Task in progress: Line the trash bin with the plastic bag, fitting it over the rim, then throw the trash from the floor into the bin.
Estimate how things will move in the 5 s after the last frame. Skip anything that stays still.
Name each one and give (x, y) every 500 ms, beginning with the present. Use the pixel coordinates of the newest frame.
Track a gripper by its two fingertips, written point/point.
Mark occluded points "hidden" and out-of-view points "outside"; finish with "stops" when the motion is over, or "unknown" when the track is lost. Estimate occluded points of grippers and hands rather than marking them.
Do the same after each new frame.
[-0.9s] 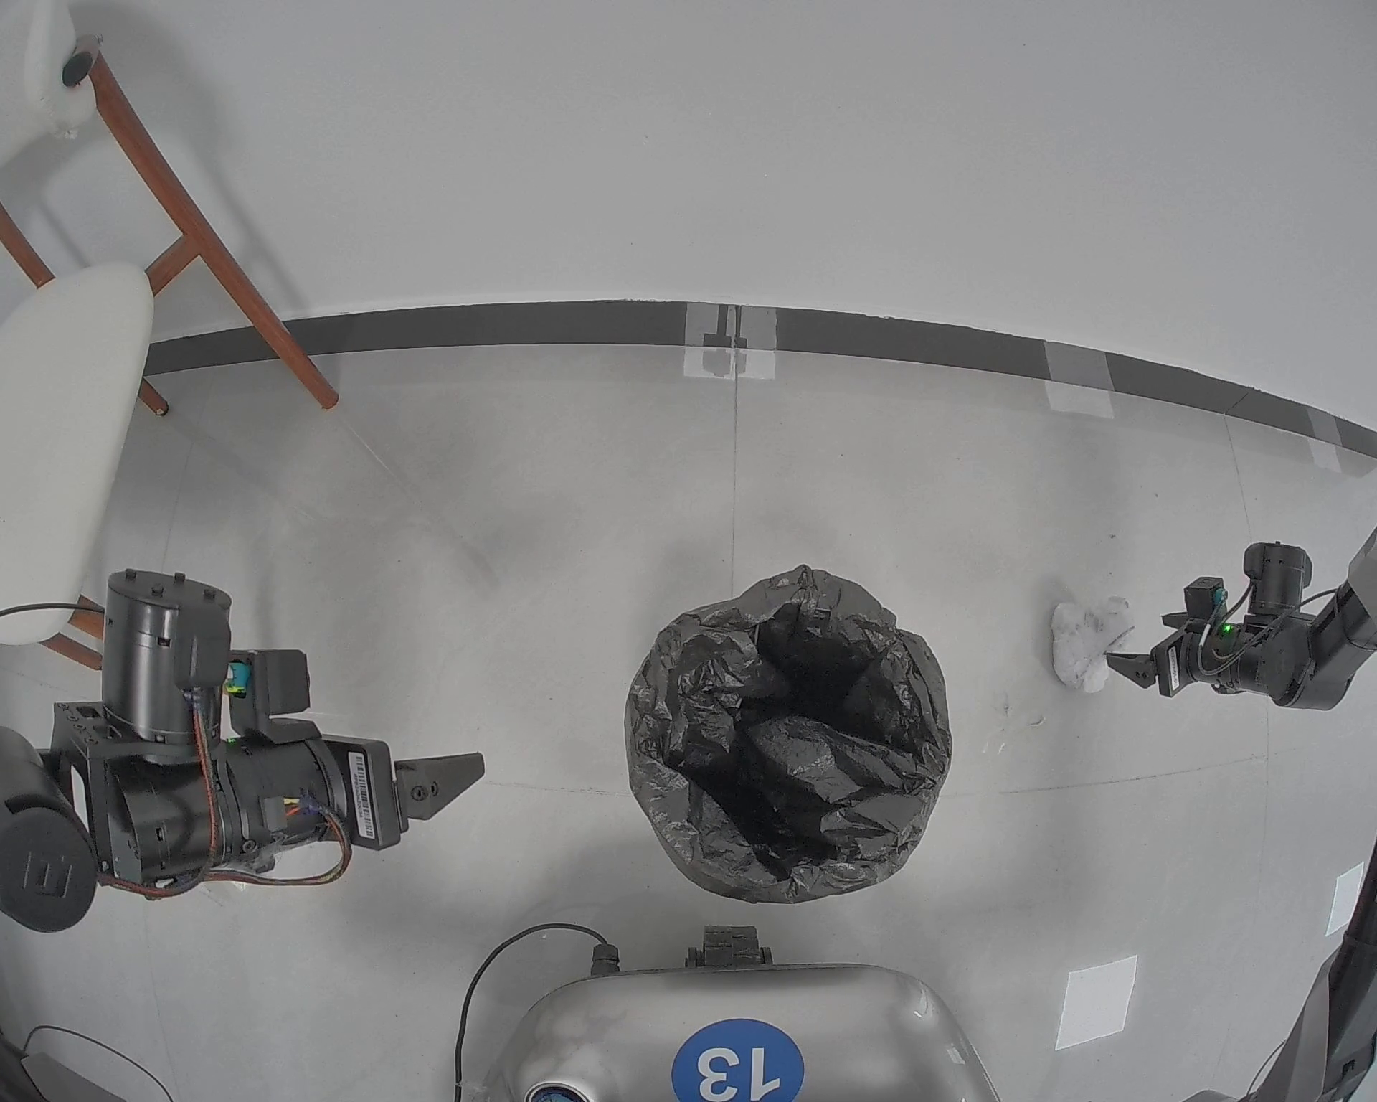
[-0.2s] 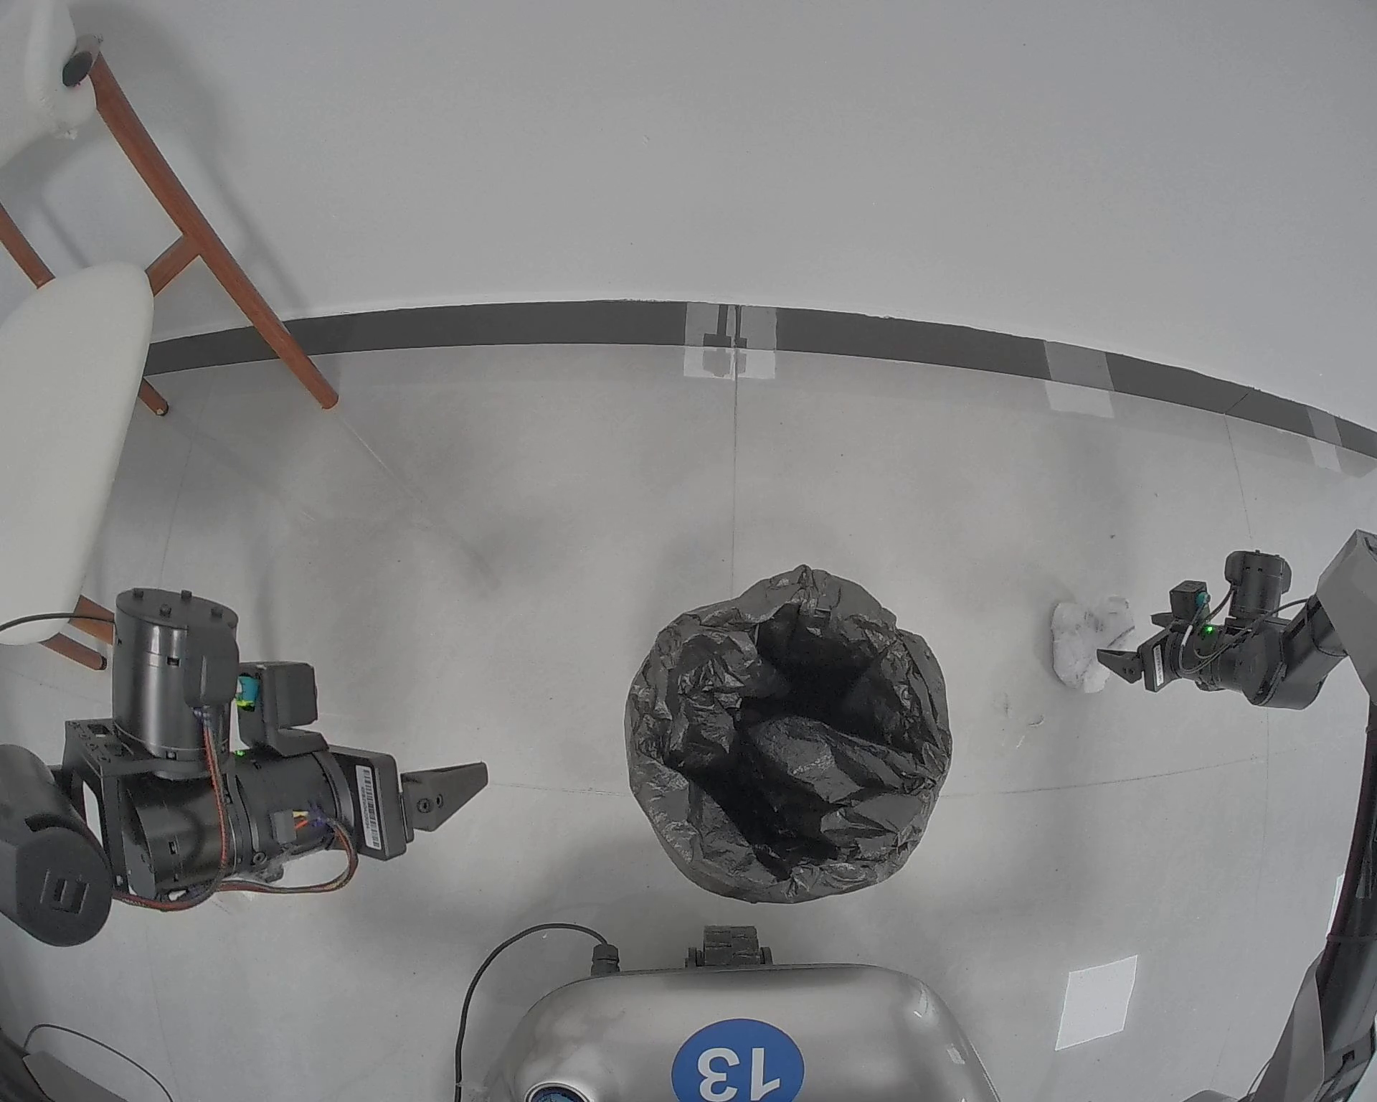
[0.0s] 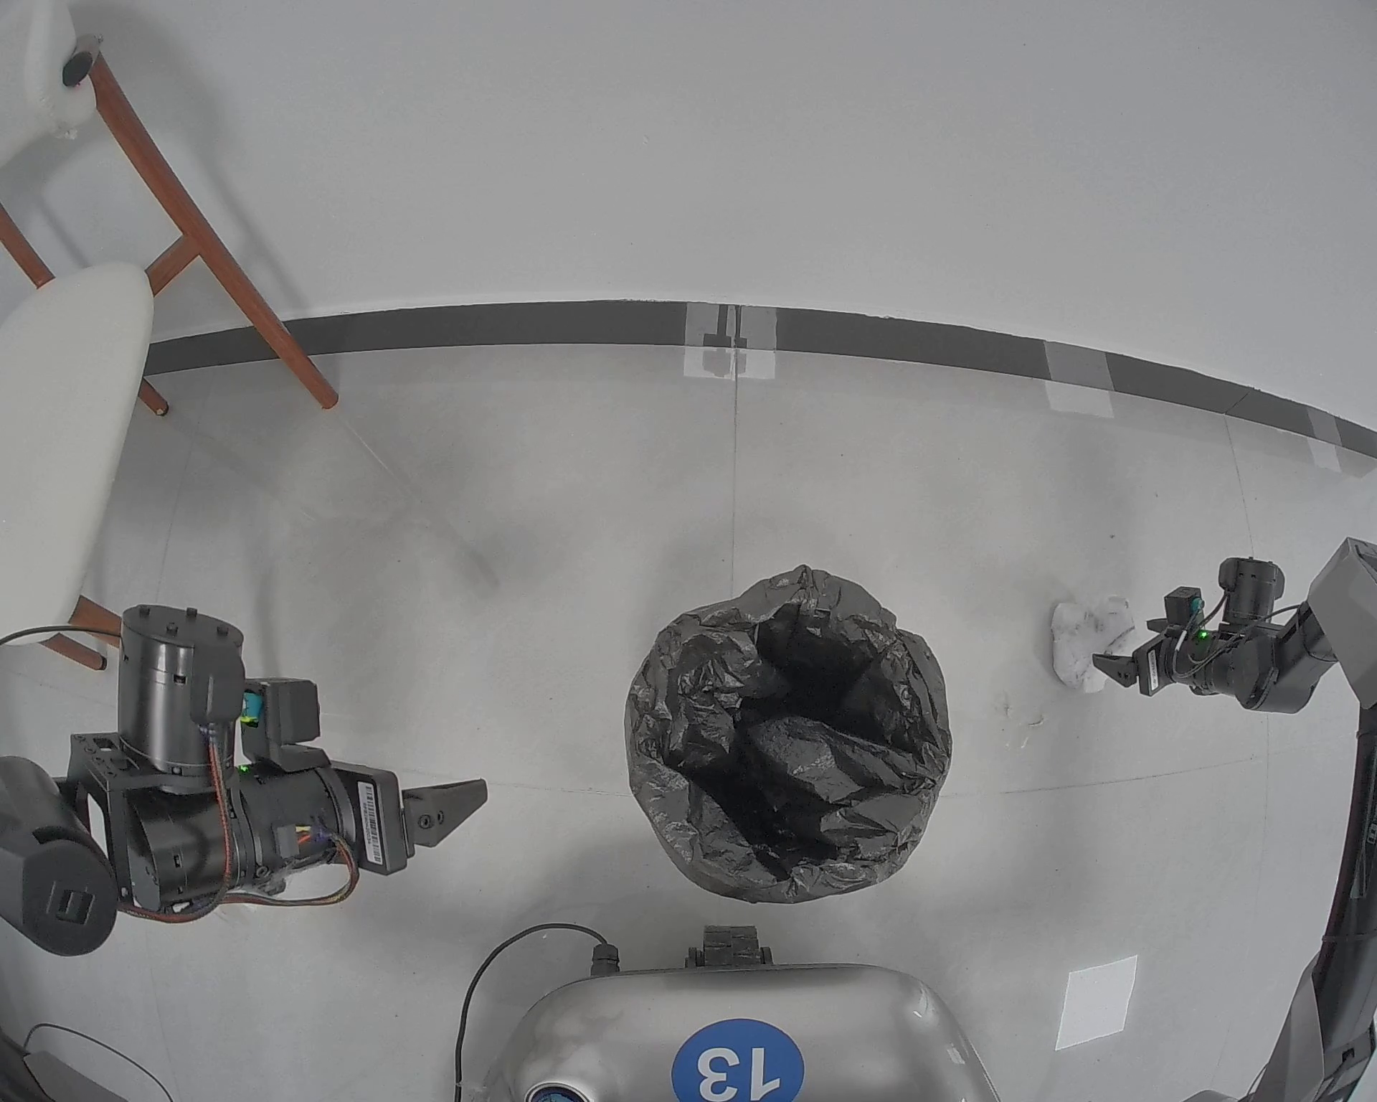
crumpled white plastic trash: (1091, 644) (1084, 637) (1066, 621) (1068, 513) (1009, 585) (944, 687) (860, 719) (779, 730) stops
robot's left gripper: (370, 774)/(483, 796) (365, 785)/(477, 813) (364, 788)/(476, 816) (360, 820)/(472, 855) (332, 849)/(443, 881) (319, 840)/(431, 868) (310, 837)/(422, 863) (302, 825)/(413, 850) (192, 772)/(300, 807) (64, 787)/(169, 822) outside/(94, 973)
robot's right gripper: (1101, 660)/(1154, 630) (1101, 653)/(1107, 650) (1094, 636)/(1097, 634) (1132, 503)/(1135, 500) (1069, 564)/(1072, 560) (1007, 701)/(1010, 693) (902, 676)/(942, 599) (923, 675)/(991, 579) (1165, 641)/(1237, 594) (1278, 612)/(1347, 572) (1340, 909)/outside

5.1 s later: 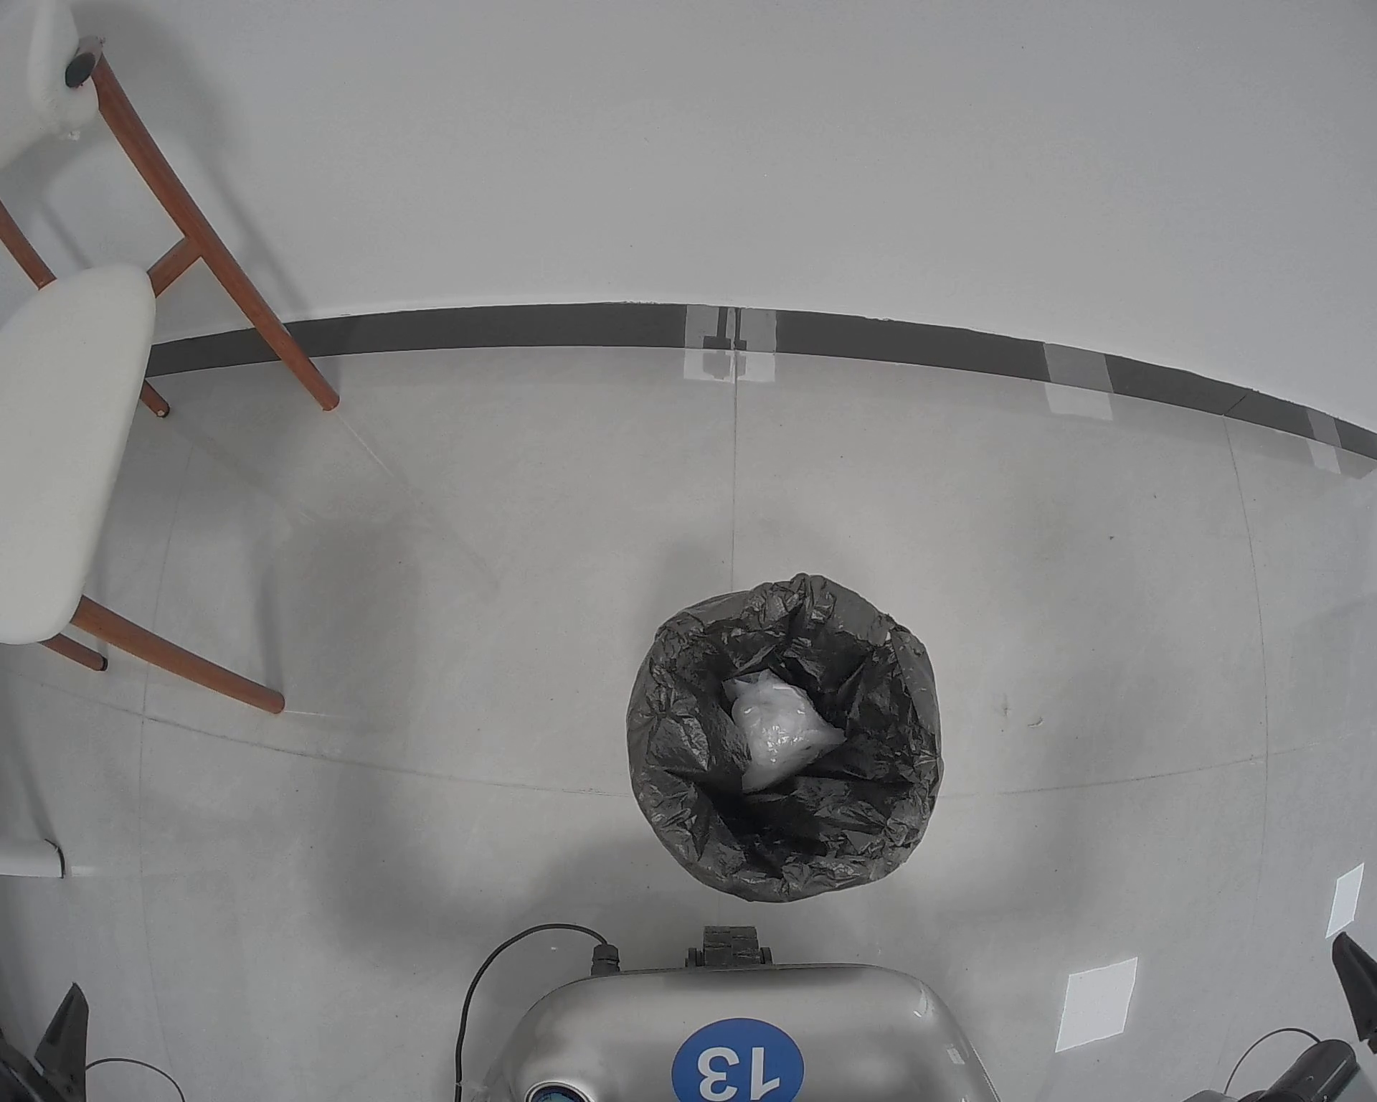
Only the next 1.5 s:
robot's left gripper: outside/(87, 995) outside/(70, 933) (13, 898)/(111, 932) (54, 917)/(144, 955)
robot's right gripper: (1345, 927)/outside (1316, 932)/outside (1274, 945)/(1344, 881) (1271, 948)/(1343, 882)

